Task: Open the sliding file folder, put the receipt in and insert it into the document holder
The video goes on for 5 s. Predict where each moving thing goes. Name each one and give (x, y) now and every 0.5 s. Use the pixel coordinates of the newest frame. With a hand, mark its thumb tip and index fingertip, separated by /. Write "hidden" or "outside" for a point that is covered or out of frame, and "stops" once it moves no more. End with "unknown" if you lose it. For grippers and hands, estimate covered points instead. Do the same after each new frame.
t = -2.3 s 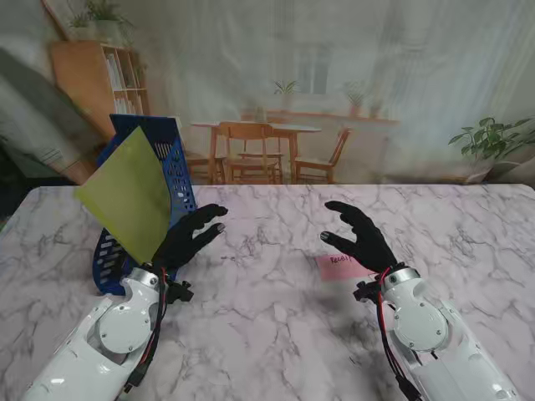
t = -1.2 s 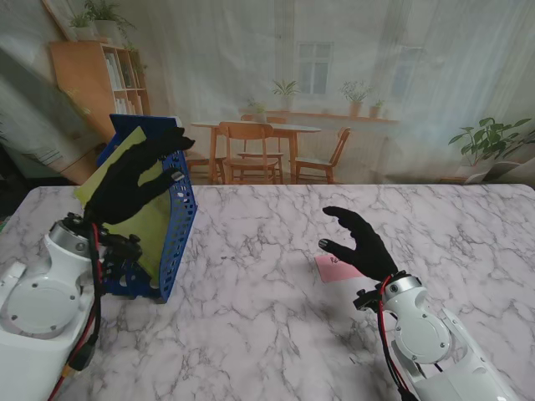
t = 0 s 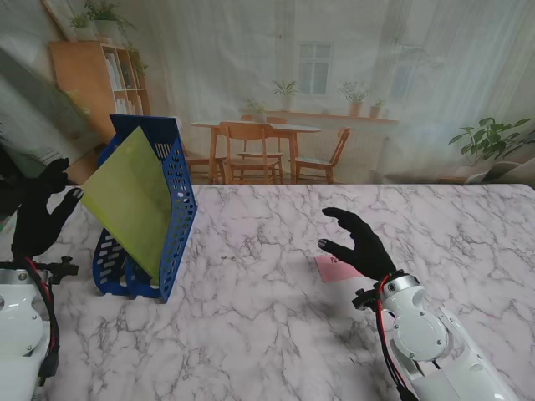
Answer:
translucent yellow-green file folder: (134, 199) (134, 199) (138, 199) (142, 194) (145, 191) (146, 189) (138, 159) (171, 115) (218, 147) (267, 183) (279, 202)
left hand: (81, 192)/(68, 161) (99, 203)/(87, 179) (118, 201)/(104, 187) (138, 199)/(121, 190) (150, 204)/(130, 197) (145, 202)/(130, 195) (131, 177)/(120, 173) (133, 132)/(126, 123) (186, 147)/(183, 138) (242, 166)/(244, 159) (255, 181)/(259, 176)
right hand: (318, 243)/(322, 211) (318, 243)/(322, 211) (318, 243)/(323, 211) (320, 242)/(323, 210) (321, 241)/(324, 210) (322, 240)/(325, 209) (321, 241)/(324, 210) (322, 240)/(325, 209) (330, 238)/(332, 206) (339, 236)/(340, 202) (347, 240)/(348, 208)

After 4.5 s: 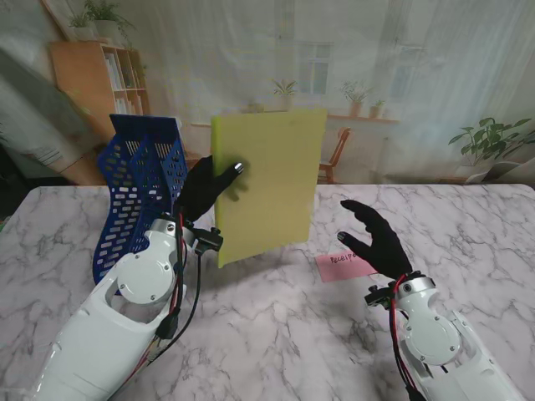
translucent yellow-green file folder: (267, 183) (280, 203) (294, 224) (300, 230) (301, 230) (302, 233) (303, 236) (308, 241) (310, 243) (311, 244) (321, 255)
left hand: (242, 166)/(244, 159) (256, 182)/(259, 177) (269, 198)/(275, 195) (275, 202)/(281, 201) (276, 202)/(283, 201) (277, 203)/(284, 203) (280, 206)/(287, 206) (284, 211)/(292, 211) (285, 211)/(292, 213) (286, 212)/(293, 214) (291, 217)/(299, 219)
right hand: (339, 236)/(340, 202) (347, 240)/(348, 208) (356, 245)/(356, 214) (354, 251)/(356, 220) (348, 259)/(351, 227) (346, 263)/(348, 231) (344, 262)/(348, 231) (342, 255)/(354, 226) (342, 254)/(354, 232) (343, 250)/(342, 234) (341, 246)/(343, 237)

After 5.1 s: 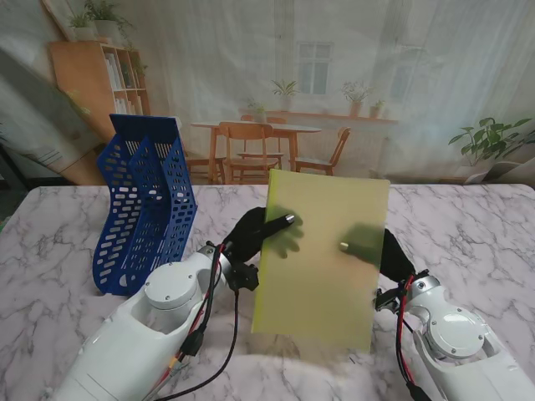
translucent yellow-green file folder: (324, 257) (328, 251) (332, 246) (331, 246) (328, 245) stops
left hand: (293, 218)/(301, 221) (289, 211)/(294, 213) (285, 204)/(286, 205) (277, 206)/(285, 203) (274, 203)/(283, 201) (272, 197)/(281, 191) (270, 192)/(279, 182) (265, 188)/(277, 179) (267, 186)/(277, 178) (272, 187)/(280, 179) (272, 192)/(279, 185)
right hand: (340, 246)/(344, 237) (345, 239)/(348, 233) (350, 233)/(351, 230) (350, 233)/(350, 228) (346, 232)/(346, 227) (344, 231)/(344, 227) (343, 231)/(343, 227) (342, 231)/(343, 227) (342, 231)/(343, 228) (344, 228)/(346, 224) (348, 221)/(351, 217)

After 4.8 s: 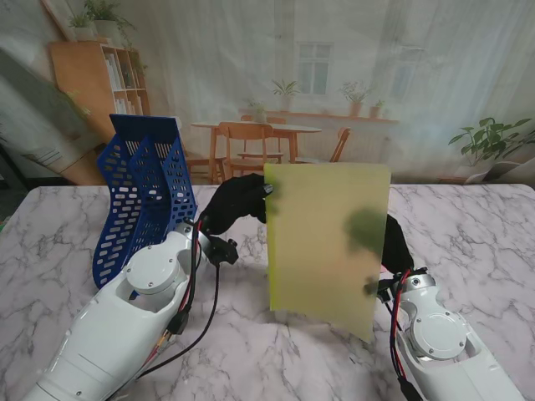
translucent yellow-green file folder: (327, 244) (330, 241) (330, 238) (329, 236) (333, 235) (336, 231) (337, 220) (335, 207) stops
left hand: (271, 189)/(279, 181) (273, 196)/(279, 191) (274, 199)/(278, 196) (272, 199)/(277, 195) (276, 206)/(279, 203) (283, 212)/(284, 208) (289, 215)/(287, 209) (289, 214)/(285, 205) (278, 204)/(274, 194) (267, 193)/(270, 180) (271, 195)/(269, 184)
right hand: (347, 224)/(349, 220) (350, 218)/(354, 213) (352, 214)/(357, 208) (354, 212)/(359, 205) (360, 200)/(362, 196) (365, 189)/(366, 187) (364, 179)/(366, 179) (360, 174)/(363, 175) (361, 179)/(364, 181) stops

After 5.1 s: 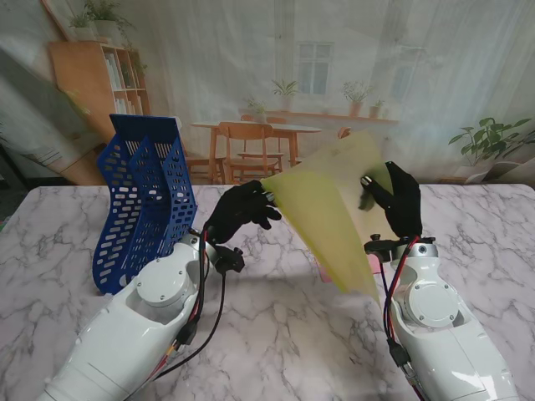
translucent yellow-green file folder: (339, 208) (340, 206) (338, 197) (335, 190) (335, 188) (339, 187) (343, 186) (345, 179) (350, 191) (347, 215) (337, 237)
left hand: (273, 196)/(269, 186) (283, 206)/(278, 197) (294, 215)/(288, 205) (301, 223)/(295, 213) (296, 219)/(293, 209) (285, 206)/(285, 193) (274, 192)/(277, 178) (264, 187)/(270, 174) (263, 190)/(269, 179) (273, 196)/(280, 185) (286, 204)/(295, 192)
right hand: (363, 180)/(366, 180) (365, 175)/(369, 175) (364, 163)/(367, 163) (361, 153)/(364, 154) (362, 152)/(366, 152) (367, 150)/(371, 148) (371, 149)/(377, 143) (373, 144)/(380, 138) (379, 157)/(386, 151) (377, 180)/(383, 174) (368, 205)/(375, 197)

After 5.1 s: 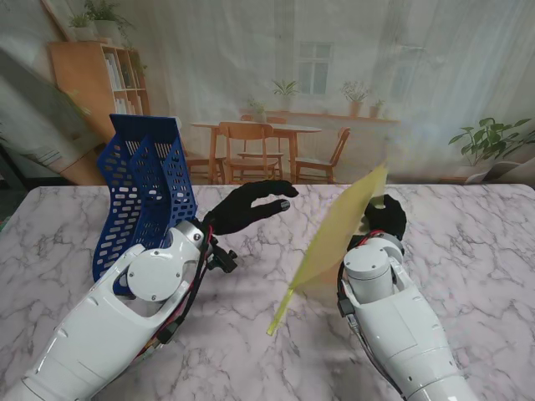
translucent yellow-green file folder: (336, 241) (325, 250) (313, 260) (305, 262) (303, 261) (302, 261) (300, 261) (296, 258) (295, 260) (293, 262) (288, 265)
left hand: (288, 205)/(298, 193) (304, 225)/(319, 208) (320, 245)/(340, 224) (320, 255)/(337, 244) (303, 260)/(316, 255) (290, 267)/(300, 257) (281, 265)/(291, 254) (273, 263)/(282, 254) (275, 260)/(288, 258) (272, 258)/(286, 260) (260, 257)/(271, 257)
right hand: (367, 208)/(374, 200) (352, 216)/(361, 208) (338, 224)/(349, 217) (333, 227)/(343, 221) (333, 228)/(341, 222) (331, 229)/(339, 224) (329, 230)/(337, 225) (328, 231)/(336, 226) (325, 233)/(333, 228) (323, 237)/(331, 231) (320, 242)/(329, 237)

